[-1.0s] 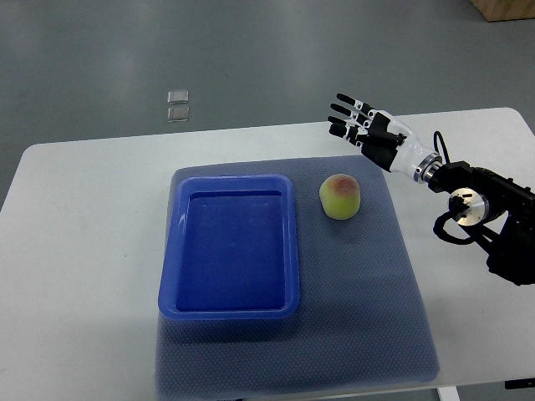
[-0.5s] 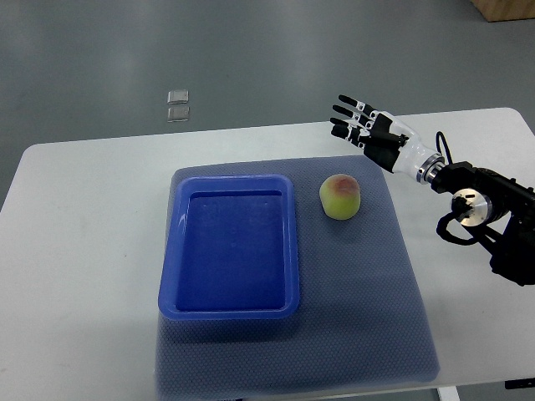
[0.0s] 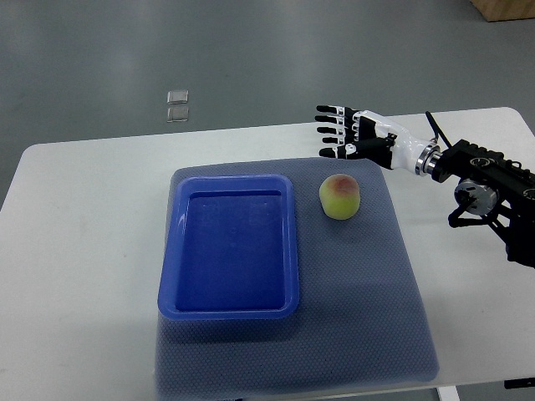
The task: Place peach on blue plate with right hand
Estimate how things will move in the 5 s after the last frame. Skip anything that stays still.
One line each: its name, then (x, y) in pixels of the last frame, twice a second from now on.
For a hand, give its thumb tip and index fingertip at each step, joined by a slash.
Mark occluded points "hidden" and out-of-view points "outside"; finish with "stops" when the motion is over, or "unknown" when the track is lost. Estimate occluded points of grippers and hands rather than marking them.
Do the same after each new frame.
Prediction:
yellow-red peach: (340, 197) (340, 197) (342, 198) (344, 199) (331, 190) (297, 168) (274, 177) (259, 206) (243, 235) (234, 242) (237, 242)
black and white robot hand: (320, 153)/(323, 140) (330, 196)/(322, 153) (338, 206)/(320, 169) (346, 216)/(318, 184) (334, 211)/(306, 185) (303, 191)/(270, 164) (283, 200)/(247, 175) (271, 227)/(234, 208) (258, 255)/(220, 241) (254, 255)/(195, 228) (217, 203)/(189, 158)

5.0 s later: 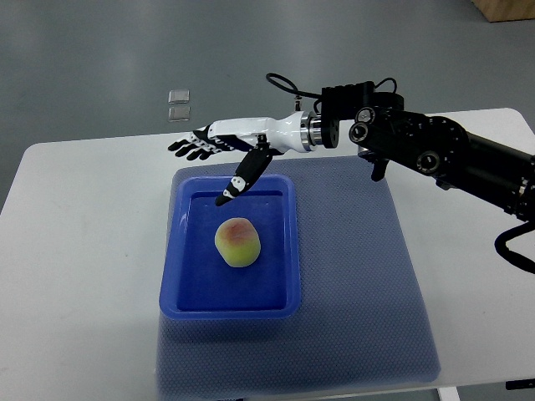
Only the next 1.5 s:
black and white robot hand: (217, 203)/(189, 158) (292, 142)/(288, 122) (333, 145)/(332, 140) (342, 154)/(343, 152)

